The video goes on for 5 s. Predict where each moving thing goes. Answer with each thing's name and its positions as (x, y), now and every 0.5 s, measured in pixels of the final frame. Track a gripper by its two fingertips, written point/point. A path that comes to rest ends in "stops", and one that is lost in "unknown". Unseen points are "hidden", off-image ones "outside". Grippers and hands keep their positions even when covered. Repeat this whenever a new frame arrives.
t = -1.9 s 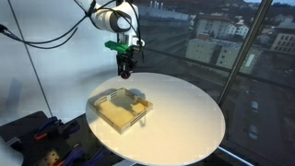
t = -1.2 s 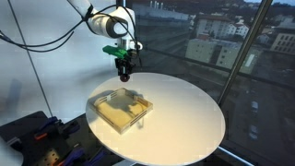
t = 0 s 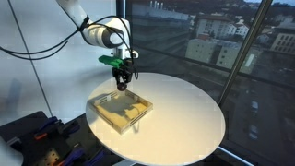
dark purple plum: (122, 87) (123, 90) (123, 94) (123, 98) (123, 102) (117, 105) (104, 108) (103, 103) (109, 101) stops
gripper: (125, 88)/(119, 85) (126, 92)/(120, 89) (126, 96)/(120, 93) (125, 100)/(120, 96) (125, 104)/(120, 100) (126, 105)/(120, 102) (128, 105)/(119, 100) (128, 105)/(119, 100) (129, 102)/(120, 97) (131, 97)/(122, 92) (130, 93)/(121, 88)

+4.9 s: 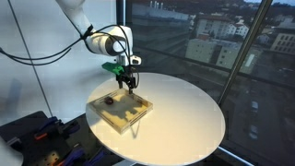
gripper: (130, 94)/(121, 89) (130, 90)/(121, 85) (129, 86)/(120, 81) (127, 82)/(118, 77) (126, 79)/(118, 74) (125, 77)/(117, 71) (125, 72)/(117, 66) (125, 68)/(116, 63) (123, 66)/(114, 61) (122, 64)/(113, 59) (121, 61)/(111, 55)

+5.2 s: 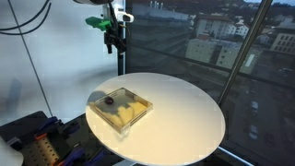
gripper: (120, 59)/(110, 54) (115, 57)/(106, 51) (110, 56)/(101, 50) (107, 53)/(98, 48) (106, 51)/(98, 45) (106, 48)/(97, 43) (104, 45)/(94, 40) stops

